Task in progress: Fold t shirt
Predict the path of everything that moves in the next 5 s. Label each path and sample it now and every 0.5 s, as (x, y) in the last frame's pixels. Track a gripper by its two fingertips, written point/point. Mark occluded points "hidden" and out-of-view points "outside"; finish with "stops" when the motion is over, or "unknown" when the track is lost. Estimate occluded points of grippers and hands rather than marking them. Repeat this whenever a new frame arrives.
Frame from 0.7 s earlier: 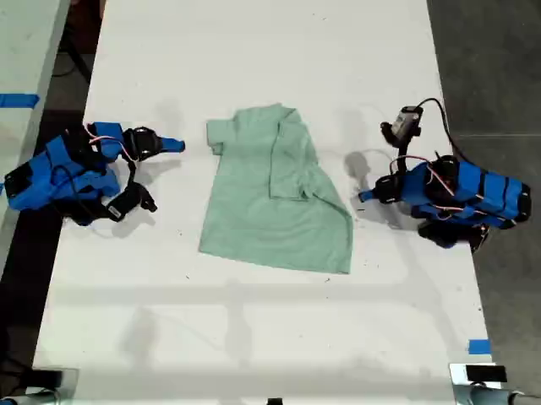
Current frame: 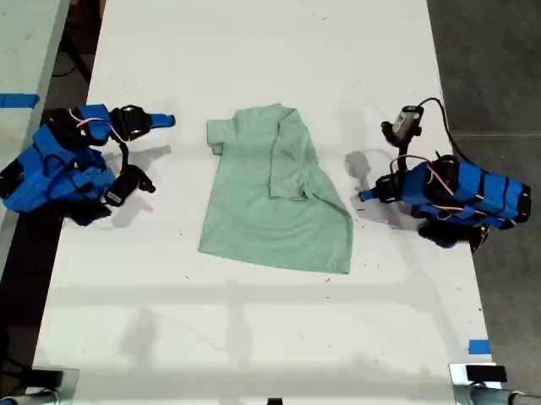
light green t-shirt: (274, 197) (268, 195) (262, 193) (264, 196) (268, 200) stops
robot's left gripper: (175, 127)/(175, 127) (204, 115)/(218, 117) (200, 130)/(200, 130) (247, 138)/(247, 138) (240, 119)/(242, 120) (184, 153)/(184, 153) (185, 163)/(185, 163) stops

